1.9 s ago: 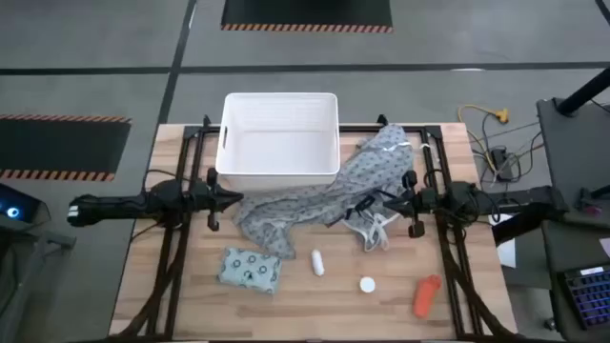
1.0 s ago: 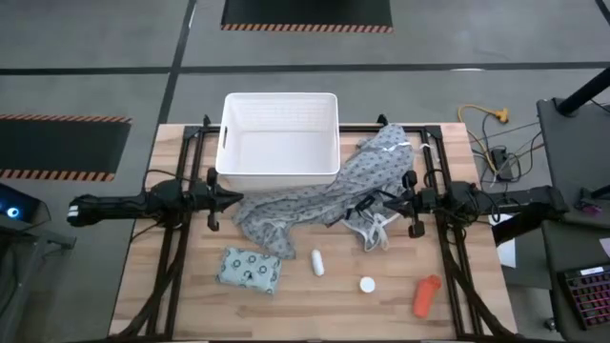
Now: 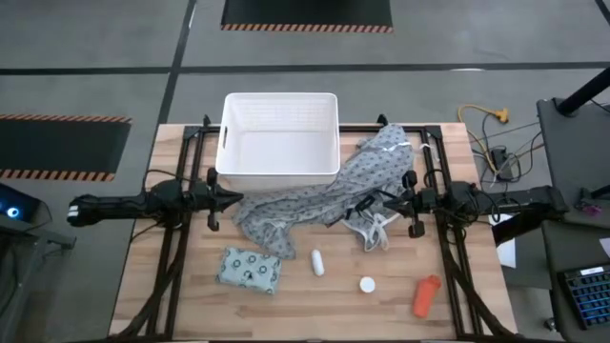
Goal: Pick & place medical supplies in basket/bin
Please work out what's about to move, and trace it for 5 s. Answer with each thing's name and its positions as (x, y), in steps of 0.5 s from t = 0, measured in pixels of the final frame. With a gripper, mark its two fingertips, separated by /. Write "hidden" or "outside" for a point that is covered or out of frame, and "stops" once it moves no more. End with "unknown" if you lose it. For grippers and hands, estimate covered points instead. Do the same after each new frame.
robot's right gripper: (383, 204)/(383, 204) (387, 200)/(387, 200) (388, 181)/(387, 178) (368, 195)/(375, 192) (381, 243)/(395, 239) (408, 286)/(425, 284) (417, 298)/(433, 295) (419, 299)/(434, 296) (415, 305)/(429, 302) (422, 300)/(427, 299) (364, 225)/(367, 223)

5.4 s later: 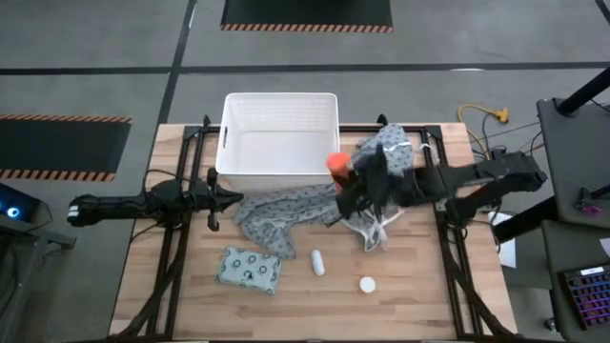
orange bottle: (340, 171) (322, 170) (304, 168) hidden (302, 175) stops
pill bottle with white cap: (367, 285) (367, 285) (367, 285) (367, 285) (367, 285) hidden hidden hidden hidden hidden (308, 236)
robot's right gripper: (334, 175)/(337, 172) (311, 144)/(314, 142) (305, 145)/(316, 137) (311, 209)/(316, 195) (361, 281)/(362, 262) (361, 298)/(362, 274) (364, 299)/(365, 275) (364, 298)/(365, 276) (363, 298)/(365, 276) (363, 294)/(364, 281) (337, 274)/(338, 261)

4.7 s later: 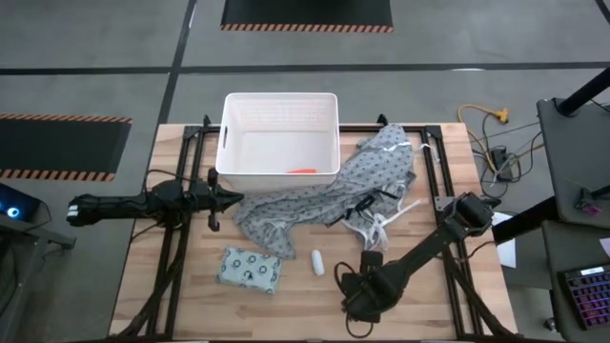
pill bottle with white cap: hidden (308, 236) (310, 204) (312, 172) hidden hidden hidden hidden hidden hidden hidden
robot's right gripper: (362, 294)/(363, 280) (310, 245)/(312, 231) (301, 157)/(306, 145) (312, 158)/(316, 147) (312, 160)/(317, 149) (311, 160)/(320, 145) (311, 176)/(319, 164) (313, 236)/(324, 225) (310, 259)/(322, 250) (311, 263)/(322, 255) (316, 262)/(322, 258)

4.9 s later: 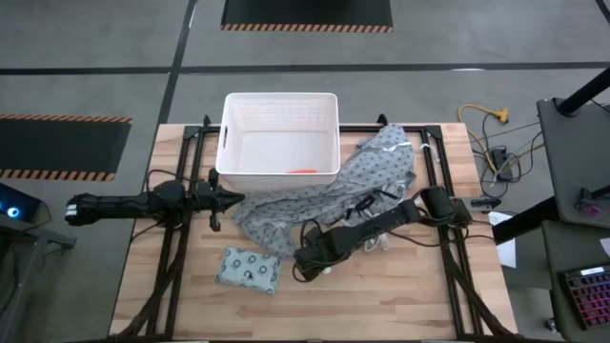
white gauze roll: (321, 263) (287, 228) (266, 207) hidden (289, 173) hidden hidden hidden hidden hidden hidden
robot's left gripper: (244, 197)/(244, 197) (244, 197)/(244, 197) (244, 197)/(244, 197) (244, 197)/(244, 197) (244, 197)/(244, 197) (244, 197)/(244, 197) (244, 197)/(244, 197) (244, 197)/(244, 197) (244, 197)/(243, 201) (222, 167)/(220, 178) (228, 180)/(223, 192)
robot's right gripper: (316, 262)/(323, 257) (295, 250)/(297, 247) (263, 177)/(265, 174) (285, 144)/(289, 138) (284, 153)/(291, 140) (293, 193)/(292, 181) (364, 188)/(365, 182) (390, 186)/(390, 183) (387, 187)/(387, 185) (387, 185)/(387, 183) (388, 181)/(388, 180)

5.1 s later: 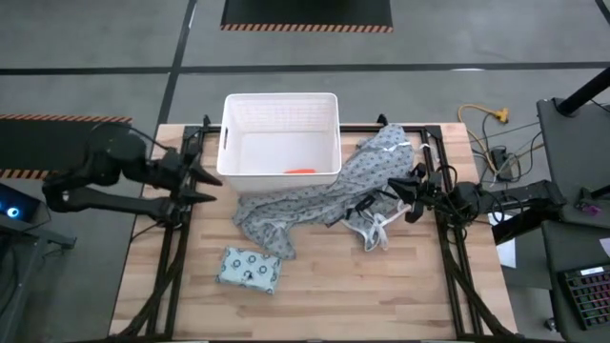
robot's left gripper: (230, 184)/(226, 196) (256, 198)/(251, 210) (273, 240)/(268, 251) (264, 278)/(260, 288) (253, 277)/(252, 288) (255, 281)/(254, 292) (254, 281)/(252, 292) (252, 278)/(251, 289) (250, 281)/(248, 292) stops

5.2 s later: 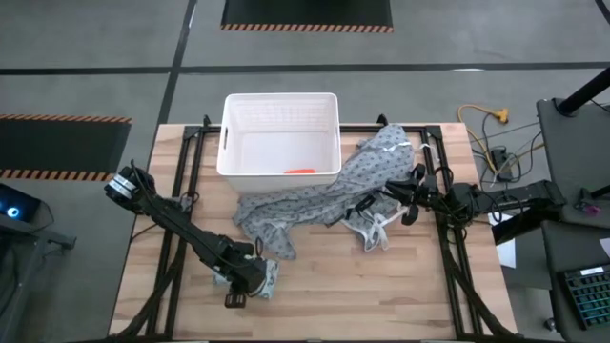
folded teal patterned cloth: (247, 275) (248, 284) (252, 298) (251, 305) (251, 311) (251, 315) (253, 314) (254, 313) (254, 296) (260, 289) (265, 284)
robot's left gripper: (250, 284)/(249, 290) (251, 294)/(251, 294) (254, 295)/(254, 295) (255, 293)/(255, 293) (257, 308)/(249, 322) (256, 325)/(246, 340) (256, 316)/(251, 332) (256, 319)/(256, 320) (256, 308)/(256, 308) (261, 299)/(261, 299) (268, 296)/(268, 296)

